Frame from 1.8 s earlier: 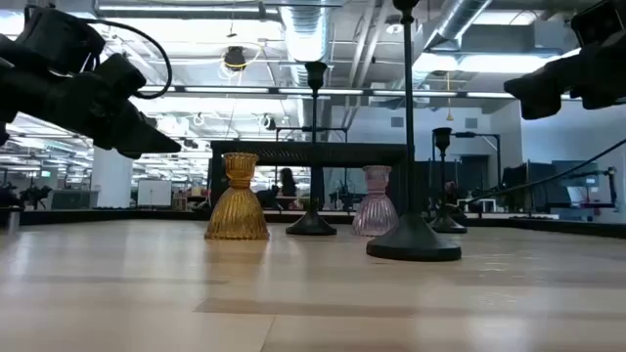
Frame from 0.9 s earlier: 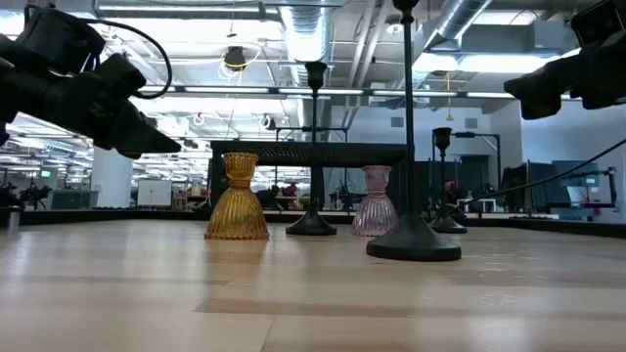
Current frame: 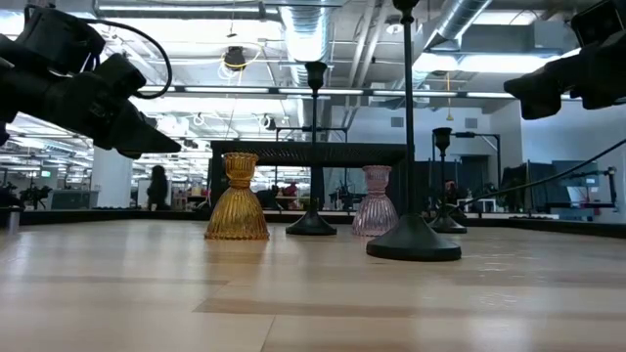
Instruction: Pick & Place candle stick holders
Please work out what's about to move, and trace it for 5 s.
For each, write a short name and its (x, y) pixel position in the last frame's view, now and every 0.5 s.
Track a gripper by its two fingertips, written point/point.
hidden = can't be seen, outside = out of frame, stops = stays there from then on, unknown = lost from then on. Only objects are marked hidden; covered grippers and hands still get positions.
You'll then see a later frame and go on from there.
robot's left gripper: (178, 153)/(178, 153) (178, 153)/(178, 153) (179, 153)/(178, 153) (179, 152)/(179, 152) (180, 149)/(180, 149) (182, 146)/(182, 146) (192, 120)/(191, 120) (198, 110)/(197, 110) stops
robot's right gripper: (541, 72)/(504, 87) (541, 72)/(504, 87) (541, 72)/(504, 87) (541, 72)/(504, 87) (541, 72)/(504, 87) (540, 73)/(503, 87) (540, 73)/(504, 87) (532, 77)/(499, 89) (528, 81)/(497, 89) (527, 73)/(498, 96) (511, 81)/(491, 101)

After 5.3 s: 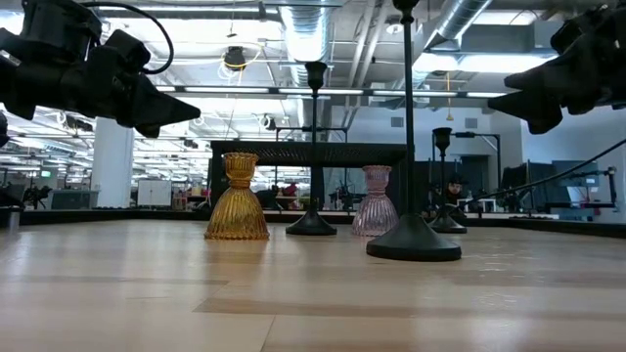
medium black candlestick holder: (314, 149) (314, 149) (314, 149) (314, 149) (314, 149) (314, 149) (314, 148) (314, 145) (293, 100) (277, 57) (273, 70)
robot's left gripper: (199, 114)/(199, 114) (200, 108)/(200, 107) (209, 110)/(209, 110) (267, 121)/(267, 121) (296, 117)/(296, 114) (317, 123)/(320, 117) (319, 118)/(321, 113) (320, 114)/(321, 113) (301, 75)/(301, 74) (271, 21)/(271, 20) (278, 50)/(278, 50)
robot's right gripper: (502, 86)/(487, 104) (498, 80)/(489, 92) (503, 89)/(502, 90) stops

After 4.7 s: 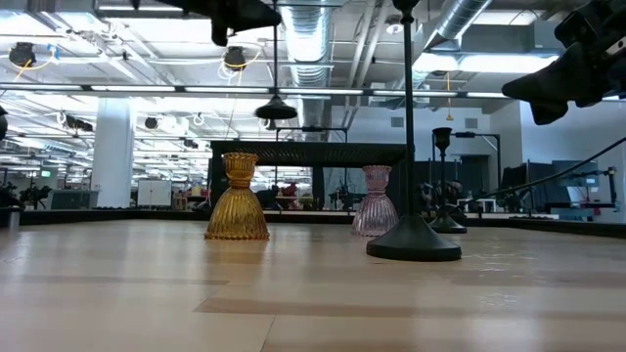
medium black candlestick holder: (276, 48) (272, 85) (267, 98) stops
robot's left gripper: (277, 24)/(278, 23) (274, 70)/(274, 70) (270, 83)/(270, 82) (275, 90)/(275, 90) (275, 96)/(277, 95) (272, 99)/(278, 96) (250, 76)/(258, 71) (227, 65)/(228, 63) (215, 71)/(215, 71) (195, 79)/(195, 78) (200, 69)/(200, 69)
robot's right gripper: (502, 91)/(502, 91) (502, 92)/(502, 92) (502, 92)/(502, 92) (502, 92)/(502, 92) (502, 93)/(502, 93) (502, 94)/(502, 94) (502, 94)/(502, 94) (502, 94)/(502, 94) (502, 88)/(501, 88) (497, 78)/(497, 78) (482, 64)/(482, 64)

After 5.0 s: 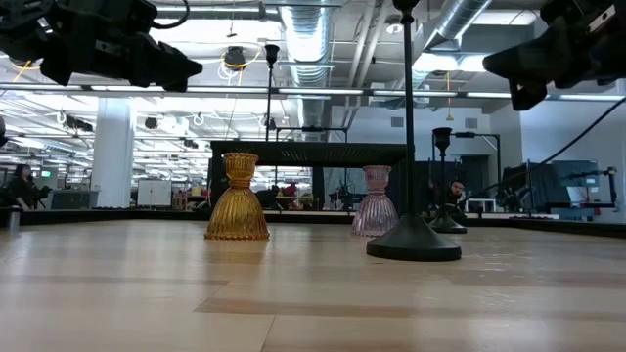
tall black candlestick holder: (410, 128) (410, 128) (410, 128) (410, 128) (410, 128) (410, 128) (410, 128) (411, 105) (399, 55) (376, 31) (362, 64)
robot's left gripper: (200, 69)/(200, 69) (203, 71)/(203, 71) (208, 79)/(208, 79) stops
robot's right gripper: (482, 64)/(482, 64) (469, 66)/(469, 66) (460, 56)/(460, 56) (410, 57)/(406, 63) (435, 35)/(412, 68) (421, 21)/(402, 51) (391, 26)/(377, 52) (389, 29)/(388, 32) outside outside (350, 33)/(351, 34)

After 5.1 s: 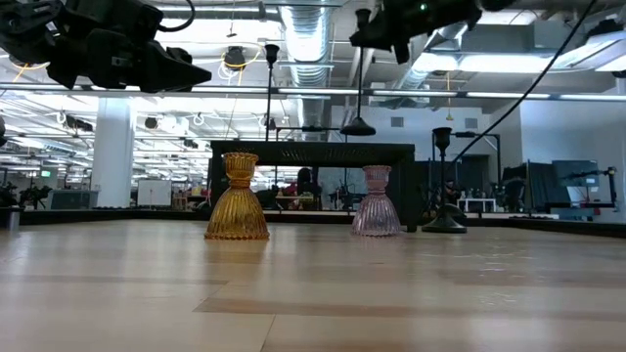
tall black candlestick holder: (360, 72) (364, 94) (369, 98) stops
robot's right gripper: (350, 40)/(350, 42) (353, 67)/(354, 68) (357, 71)/(358, 71) (358, 73)/(359, 74) (357, 70)/(360, 73) (356, 67)/(360, 73) (357, 53)/(365, 64) (381, 19)/(388, 31) (415, 30)/(418, 45) (436, 56)/(435, 75) (446, 117)/(445, 123)

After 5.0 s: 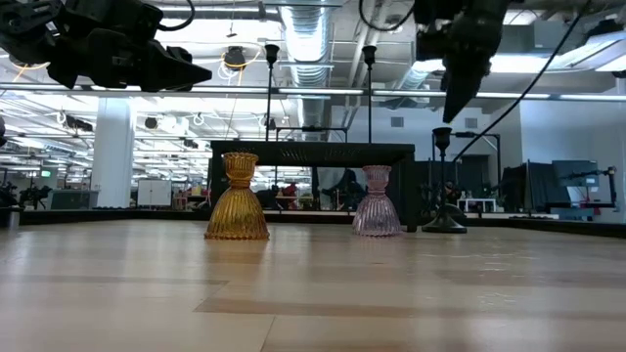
short black candlestick holder: (443, 181) (443, 181) (443, 181) (444, 179) (451, 168) (444, 110) (390, 76) (361, 90) (344, 85) (341, 83) (341, 82)
robot's right gripper: (446, 117)/(445, 123) (446, 127)/(445, 130) (438, 119)/(438, 119) (440, 145)/(439, 143) (449, 135)/(449, 135) (460, 78)/(460, 78) (403, 28)/(403, 28) (365, 56)/(365, 56) (357, 49)/(357, 49) (356, 48)/(356, 48) (354, 44)/(354, 45)

